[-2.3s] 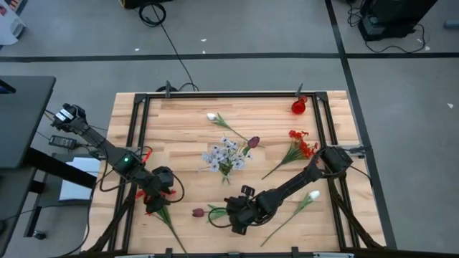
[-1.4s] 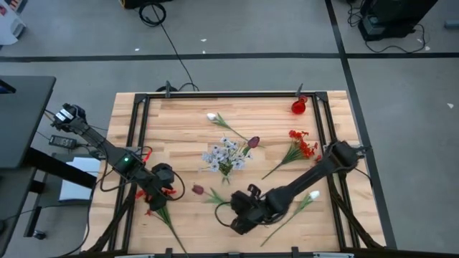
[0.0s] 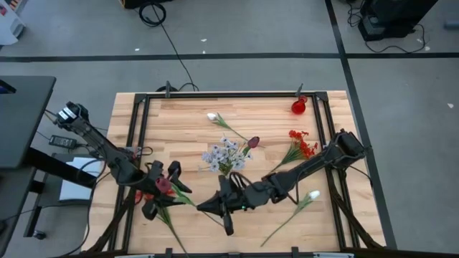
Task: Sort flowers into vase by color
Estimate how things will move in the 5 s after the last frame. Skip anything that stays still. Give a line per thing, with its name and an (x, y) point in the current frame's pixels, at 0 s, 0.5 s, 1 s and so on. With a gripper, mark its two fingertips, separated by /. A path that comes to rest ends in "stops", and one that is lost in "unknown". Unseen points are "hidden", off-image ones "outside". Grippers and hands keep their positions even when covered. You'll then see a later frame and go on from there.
purple tulip: (186, 201) (186, 201) (192, 193) (209, 178) (221, 169) (225, 167) (229, 165) (228, 167) (225, 169) stops
robot's left gripper: (191, 193)/(186, 203) (189, 196)/(183, 206) (189, 200)/(189, 200) (213, 177)/(213, 177) (226, 163)/(226, 163) (224, 164)/(225, 164) (229, 167)/(229, 169) (224, 163)/(227, 169) (212, 171)/(217, 184) (198, 175)/(204, 187) (173, 162)/(180, 169)
robot's right gripper: (198, 207)/(198, 207) (196, 208)/(196, 207) (204, 202)/(205, 197) (251, 178)/(254, 173) (278, 166)/(281, 161) (281, 164)/(284, 159) (282, 168)/(285, 163) (282, 174)/(285, 170) (288, 178)/(293, 173) (291, 170)/(297, 164) (287, 154)/(292, 148)

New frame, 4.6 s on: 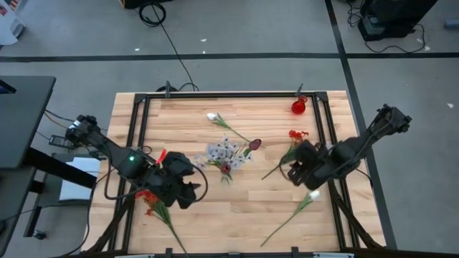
white tulip: (232, 129) (232, 129) (232, 129) (232, 129) (232, 129) (232, 129) (232, 128) (234, 114) (225, 81) (222, 70) (221, 65)
robot's left gripper: (194, 173)/(200, 185) (169, 159)/(176, 166) (176, 158)/(181, 163) (177, 143)/(183, 147) (184, 128)/(188, 132) (183, 119)/(187, 122) (185, 118)/(188, 121) (191, 114)/(194, 116) (208, 90)/(210, 93) (223, 75)/(225, 81) (226, 79)/(226, 83)
robot's right gripper: (291, 165)/(297, 160) (284, 150)/(288, 145) (277, 132)/(282, 128) (261, 130)/(265, 126) (240, 127)/(244, 123) (230, 132)/(232, 127) (234, 132)/(235, 128) (235, 121)/(235, 120) (226, 82)/(226, 82) (223, 71)/(223, 71) (223, 68)/(223, 68)

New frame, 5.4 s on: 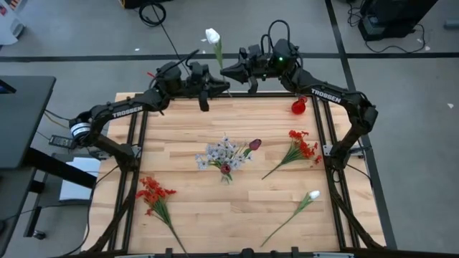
white tulip: (220, 61) (226, 67) (234, 67) (265, 63) (301, 68) (303, 76) (305, 85) (292, 83) stops
robot's left gripper: (229, 84)/(229, 86) (229, 95)/(229, 95) (228, 96)/(228, 97) (213, 87)/(216, 91) (211, 84)/(214, 88) (210, 85)/(213, 89) (209, 85)/(212, 89) (207, 89)/(211, 93) (205, 95)/(209, 99) (202, 99)/(205, 104) (202, 99)/(205, 104)
robot's right gripper: (223, 71)/(223, 71) (226, 71)/(225, 67) (226, 68)/(226, 68) (260, 56)/(260, 56) (304, 59)/(305, 59) (308, 66)/(308, 66) (301, 79)/(307, 79) (305, 100)/(312, 103) (296, 128)/(303, 131) (288, 150)/(298, 156) (286, 155)/(294, 163)

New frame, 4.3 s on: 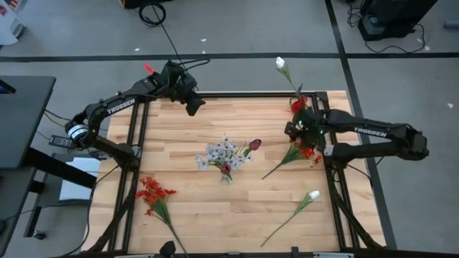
red flower bunch: (295, 152) (295, 152) (293, 151) (288, 144) (294, 124) (306, 101) (318, 78) (318, 75) (316, 77) (305, 87) (299, 87)
robot's left gripper: (202, 98)/(205, 103) (202, 99)/(205, 104) (201, 101)/(203, 106) (200, 101)/(203, 106) (202, 98)/(205, 103) (205, 92)/(209, 97) (210, 88)/(214, 92) (209, 86)/(214, 91) (207, 86)/(212, 91) (201, 89)/(205, 95) (198, 98)/(202, 103)
robot's right gripper: (290, 142)/(299, 147) (287, 156)/(295, 163) (286, 157)/(293, 163) (283, 150)/(284, 150) (290, 125)/(291, 126) (309, 89)/(309, 89) (315, 75)/(316, 75) (315, 77)/(316, 77) (311, 80)/(314, 81) (300, 99)/(306, 101) (301, 98)/(306, 101)

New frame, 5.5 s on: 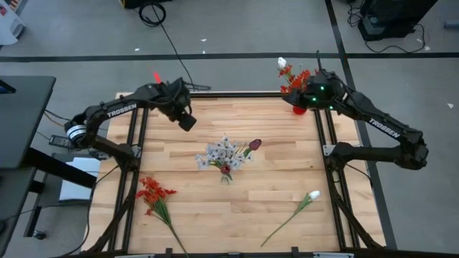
red flower bunch: (161, 209) (161, 209) (161, 209) (161, 209) (162, 208) (166, 191) (176, 160) (197, 117) (218, 85) (232, 75) (239, 70)
robot's left gripper: (184, 121)/(189, 125) (186, 151)/(193, 153) (167, 197)/(175, 198) (156, 209)/(164, 212) (161, 215)/(168, 218) (167, 193)/(167, 194) (169, 166)/(169, 166) (199, 117)/(199, 117) (217, 99)/(217, 99) (232, 89)/(232, 89) (233, 84)/(233, 85)
robot's right gripper: (282, 99)/(287, 100) (276, 112)/(279, 113) (277, 124)/(280, 123) (279, 127)/(283, 127) (278, 129)/(282, 128) (278, 128)/(282, 127) (277, 130)/(281, 129) (267, 117)/(271, 116) (243, 102)/(246, 98) (232, 84)/(235, 78) (234, 77)/(234, 76)

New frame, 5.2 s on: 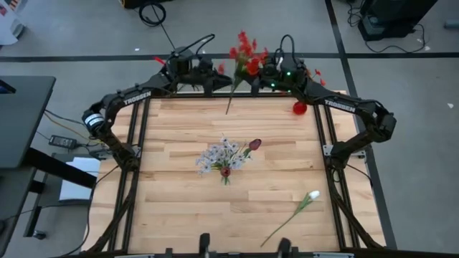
red flower bunch: (242, 67) (278, 73) (332, 63) (333, 65) (328, 69) (324, 71) (325, 71) (328, 70) stops
robot's left gripper: (231, 79)/(232, 82) (219, 73)/(222, 75) (219, 72)/(221, 74) (219, 77)/(222, 79) (218, 79)/(221, 81) (218, 80)/(221, 83) (217, 82)/(220, 85) (215, 86)/(218, 89) (215, 86)/(218, 89) (207, 92)/(210, 96) (204, 96)/(207, 100)
robot's right gripper: (238, 73)/(239, 72) (274, 80)/(275, 80) (325, 72)/(325, 72) (336, 66)/(337, 66) (322, 70)/(323, 70) (319, 82)/(327, 84) (322, 70)/(331, 71) (313, 81)/(321, 81) (302, 91)/(308, 92) (292, 132)/(298, 133) (292, 176)/(295, 171)

